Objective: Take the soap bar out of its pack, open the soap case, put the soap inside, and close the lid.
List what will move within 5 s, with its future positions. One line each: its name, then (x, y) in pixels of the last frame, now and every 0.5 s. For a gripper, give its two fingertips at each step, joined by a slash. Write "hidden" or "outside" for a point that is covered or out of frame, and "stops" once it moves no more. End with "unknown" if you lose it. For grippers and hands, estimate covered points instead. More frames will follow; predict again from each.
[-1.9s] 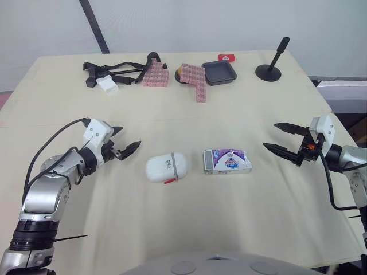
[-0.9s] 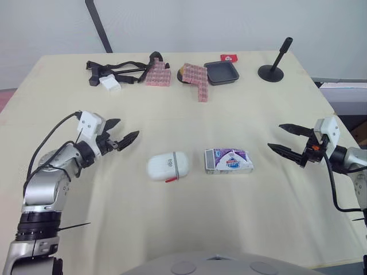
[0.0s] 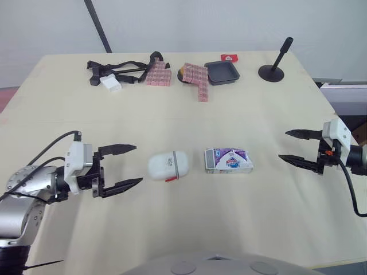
purple and white soap pack: (228, 161) (228, 161) (228, 161) (228, 161) (228, 161) (228, 161) (228, 159) (229, 158) (233, 158) (239, 158) (245, 159)
green soap bar: hidden hidden hidden hidden hidden hidden hidden (220, 159) (223, 159) (227, 159) (231, 160)
left gripper: (137, 147)/(143, 178) (139, 154)/(143, 190) (143, 155)/(147, 191) (146, 157)/(151, 193) (149, 158)/(154, 194) (150, 157)/(155, 193) (150, 157)/(156, 193) stops
right gripper: (285, 132)/(278, 155) (259, 145)/(265, 173) (251, 146)/(256, 173) (242, 146)/(246, 173) (236, 147)/(238, 173) (236, 147)/(236, 170) (238, 148)/(237, 169) (241, 149)/(239, 167) (246, 149)/(243, 167) (253, 148)/(251, 167) (259, 147)/(258, 167)

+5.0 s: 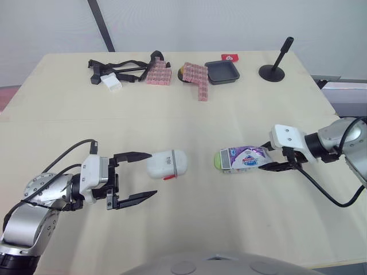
purple and white soap pack: (245, 159) (250, 159) (261, 159) (281, 152) (292, 131) (296, 124) (294, 126) (291, 127) stops
left gripper: (153, 155)/(158, 191) (153, 155)/(158, 191) (154, 156)/(159, 191) (154, 156)/(159, 191) (155, 156)/(159, 191) (156, 153)/(161, 189) (157, 152)/(163, 186) (157, 151)/(163, 185) (157, 150)/(163, 183) (156, 148)/(160, 180) (155, 151)/(157, 182)
right gripper: (259, 147)/(258, 167) (264, 147)/(263, 167) (276, 147)/(274, 168) (297, 144)/(292, 163) (303, 131)/(293, 143) (303, 127)/(289, 136) (300, 129)/(286, 137) (300, 125)/(284, 135) (284, 117)/(268, 134) (267, 141)/(262, 168) (262, 160)/(264, 191)

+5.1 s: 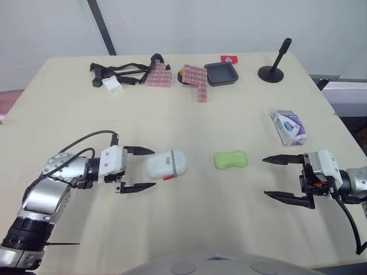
purple and white soap pack: (289, 128) (291, 128) (291, 128) (291, 128) (291, 128) (292, 128) (292, 128) (293, 128) (295, 130) (301, 132) (303, 133)
green soap bar: (231, 160) (232, 159) (232, 159) (232, 159) (232, 159) (233, 159) (233, 159) (233, 159) (237, 160) (240, 162) (241, 162)
white soap case body with red tab: (162, 165) (162, 164) (163, 164) (164, 163) (164, 162) (165, 162) (165, 160) (165, 160) (188, 152) (199, 148) (200, 147)
white soap case lid: (181, 163) (181, 162) (182, 162) (183, 161) (183, 160) (183, 159) (183, 158) (184, 158) (211, 151) (223, 147) (225, 147)
left gripper: (155, 152)/(156, 183) (160, 151)/(162, 180) (163, 151)/(165, 179) (166, 151)/(168, 177) (167, 150)/(168, 176) (167, 150)/(168, 175) (167, 148)/(169, 173) (167, 148)/(169, 173) (191, 137)/(192, 166) (202, 131)/(203, 163) (204, 130)/(204, 162)
right gripper: (262, 160)/(264, 192) (263, 163)/(264, 194) (263, 161)/(263, 192) (264, 161)/(264, 192) (265, 162)/(265, 192) (265, 162)/(266, 193) (265, 158)/(265, 188) (259, 158)/(262, 193) (240, 144)/(237, 161) (226, 140)/(220, 149) (223, 143)/(216, 149)

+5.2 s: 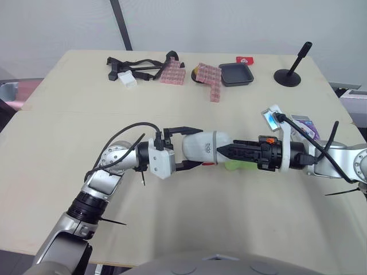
white soap case lid: (225, 147) (226, 147) (228, 147) (229, 146) (234, 150) (241, 155) (266, 158) (276, 148) (274, 143) (269, 141) (269, 141)
right gripper: (223, 143)/(216, 149) (224, 145)/(219, 148) (226, 145)/(221, 148) (228, 144)/(223, 147) (233, 147)/(228, 150) (240, 153)/(236, 155) (263, 156)/(260, 157) (271, 148)/(268, 147) (269, 145)/(266, 143) (266, 144)/(263, 142) (264, 123)/(253, 132)

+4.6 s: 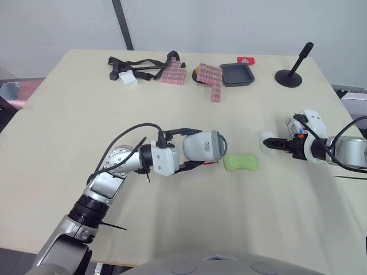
white soap case body with red tab: (202, 146) (202, 146) (200, 147) (196, 151) (190, 153) (184, 153) (185, 152) (190, 154) (177, 154) (168, 154) (166, 154)
grey ribbed soap tray: (206, 147) (206, 146) (204, 147) (200, 152) (193, 153) (188, 154) (190, 154) (203, 156) stops
left gripper: (202, 131)/(204, 162) (202, 131)/(204, 162) (201, 131)/(202, 162) (198, 136)/(198, 167) (191, 139)/(191, 166) (186, 141)/(185, 166) (188, 140)/(186, 164) (191, 142)/(189, 166) (179, 143)/(176, 166) (170, 142)/(167, 166) (169, 142)/(166, 166)
right gripper: (265, 143)/(263, 142) (263, 118)/(251, 130) (245, 148)/(247, 182) (244, 149)/(245, 183) (255, 152)/(254, 184) (265, 156)/(262, 186) (272, 163)/(269, 192) stops

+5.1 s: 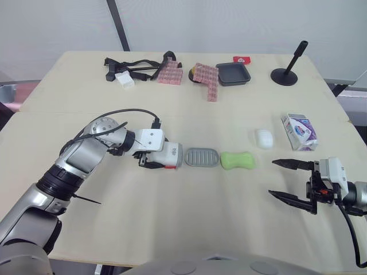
green soap bar: (237, 160) (237, 160) (237, 160) (235, 160) (235, 160) (235, 160) (235, 159) (235, 158) (215, 154) (199, 151) (199, 152)
left gripper: (169, 142)/(166, 166) (169, 138)/(165, 165) (156, 141)/(156, 168) (135, 148)/(142, 176) (139, 154)/(144, 185) (144, 160)/(146, 194) (146, 161)/(149, 195) (147, 159)/(150, 192) (146, 154)/(151, 185) (145, 150)/(152, 179) (146, 149)/(153, 178)
right gripper: (272, 162)/(268, 190) (272, 162)/(269, 191) (266, 156)/(263, 185) (255, 146)/(253, 175) (243, 147)/(242, 173) (232, 147)/(232, 172) (230, 150)/(229, 168) (231, 150)/(230, 167) (211, 145)/(209, 162) (196, 143)/(194, 159) (196, 144)/(194, 160)

